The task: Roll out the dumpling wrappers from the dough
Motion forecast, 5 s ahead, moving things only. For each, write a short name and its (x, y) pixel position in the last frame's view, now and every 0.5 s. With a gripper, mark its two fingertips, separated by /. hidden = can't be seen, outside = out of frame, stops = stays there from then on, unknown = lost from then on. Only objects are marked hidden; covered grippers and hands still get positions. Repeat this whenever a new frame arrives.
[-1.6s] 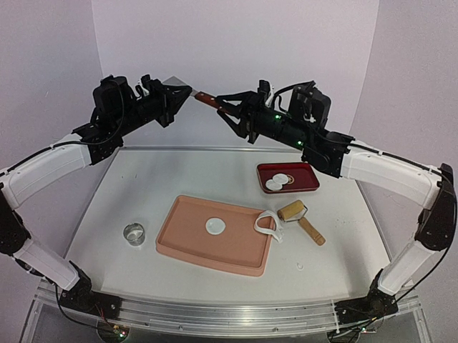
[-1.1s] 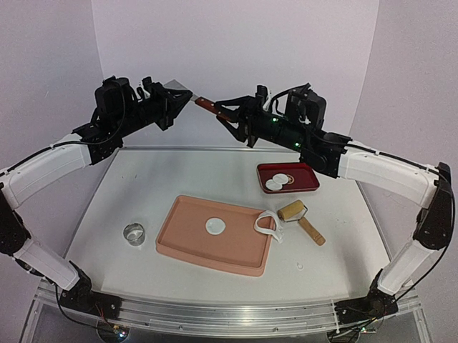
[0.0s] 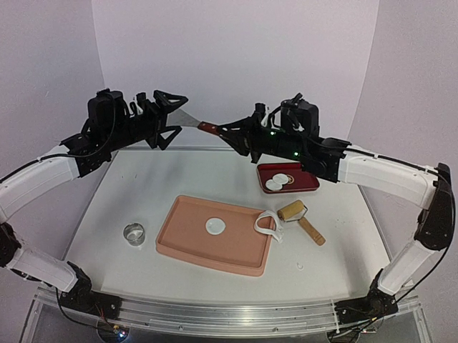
metal scraper with wooden handle: (198, 124) (217, 164) (237, 203) (252, 232) (251, 231) (247, 229) (245, 226) (242, 223) (233, 219) (224, 216) (221, 208)
round white dough wrapper: (215, 226) (215, 226) (215, 226) (215, 226) (214, 225) (213, 225) (209, 223) (205, 221) (202, 218) (199, 215) (198, 207)
left gripper: (188, 99)/(181, 129) (181, 136)/(169, 157) (175, 173)/(157, 186) (170, 207)/(150, 213) (170, 222)/(153, 224) (172, 224)/(158, 226) (173, 223)/(159, 224) (172, 221)/(158, 222) (173, 220)/(159, 221) (174, 220)/(160, 220) (173, 214)/(157, 215)
right gripper: (217, 128)/(219, 135) (236, 163)/(239, 169) (256, 198)/(258, 204) (270, 224)/(273, 229) (271, 223)/(274, 229) (269, 221)/(272, 228) (266, 219)/(270, 225) (262, 217)/(266, 222) (254, 213)/(257, 219) (246, 210)/(248, 216) (242, 203)/(244, 209)

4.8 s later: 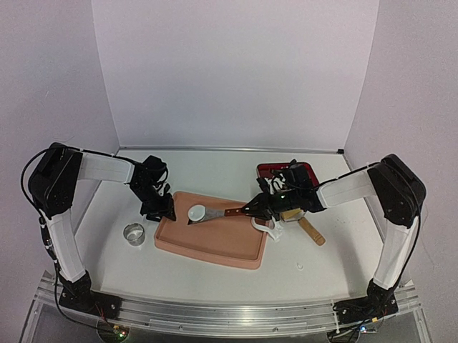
metal scraper with wooden handle: (220, 214) (222, 202) (223, 190) (233, 164) (270, 162) (307, 161) (309, 158) (303, 155) (300, 154) (294, 161) (288, 167)
round white dough wrapper: (197, 213) (199, 201) (201, 188) (211, 162) (250, 161) (289, 161) (294, 161) (291, 161) (290, 164) (290, 171) (290, 177)
left gripper: (175, 219)/(160, 220) (171, 207)/(152, 209) (168, 195)/(144, 198) (158, 184)/(132, 189) (147, 195)/(127, 199) (136, 206)/(123, 210) stops
right gripper: (241, 209)/(243, 214) (243, 197)/(245, 203) (244, 186)/(247, 192) (255, 162)/(257, 168) (288, 159)/(290, 164) (322, 156)/(324, 161) (321, 151)/(325, 156) (314, 146)/(318, 150) (308, 145)/(313, 149) (294, 155)/(300, 156) (283, 163)/(289, 162)

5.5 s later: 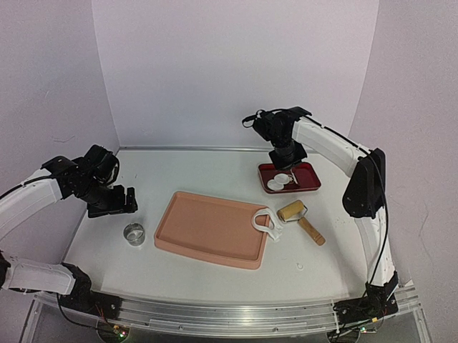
metal scraper with wooden handle: (291, 169) (285, 174) (286, 174) (289, 168) (299, 154) (330, 180) (334, 202) (335, 212) (332, 229) (331, 237) (331, 237)
round white dough wrapper: (293, 178) (288, 181) (286, 182) (283, 181) stops
right gripper: (286, 166)/(292, 164) (277, 177)/(284, 174) (281, 178)/(288, 175) (285, 172)/(291, 170) (296, 155)/(302, 153) (335, 176)/(338, 179) (346, 198)/(348, 204) (348, 210)/(350, 217) (351, 230)/(360, 240) (356, 228)/(372, 243) (363, 190)/(384, 209)

